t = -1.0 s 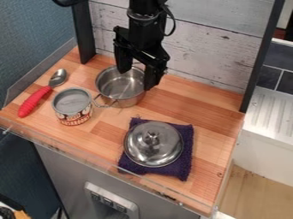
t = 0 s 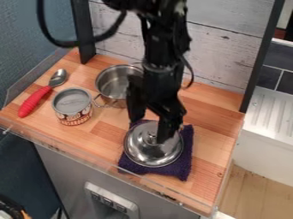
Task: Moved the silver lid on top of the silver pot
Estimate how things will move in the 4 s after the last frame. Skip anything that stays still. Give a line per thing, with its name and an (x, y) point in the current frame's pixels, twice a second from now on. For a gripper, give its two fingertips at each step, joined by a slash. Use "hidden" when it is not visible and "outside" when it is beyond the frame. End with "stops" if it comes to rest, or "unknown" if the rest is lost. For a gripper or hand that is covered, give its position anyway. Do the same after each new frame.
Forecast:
silver pot lid: (153, 144) (153, 144) (154, 141) (152, 93) (139, 78) (126, 75) (120, 77) (120, 80) (122, 82)
black robot gripper: (135, 121)/(161, 142) (143, 137)/(162, 149) (145, 132)/(155, 136) (141, 86)/(151, 90) (130, 70)/(140, 73) (118, 67)/(128, 70) (111, 69)/(121, 72) (111, 72)/(121, 75) (114, 75)/(124, 78)

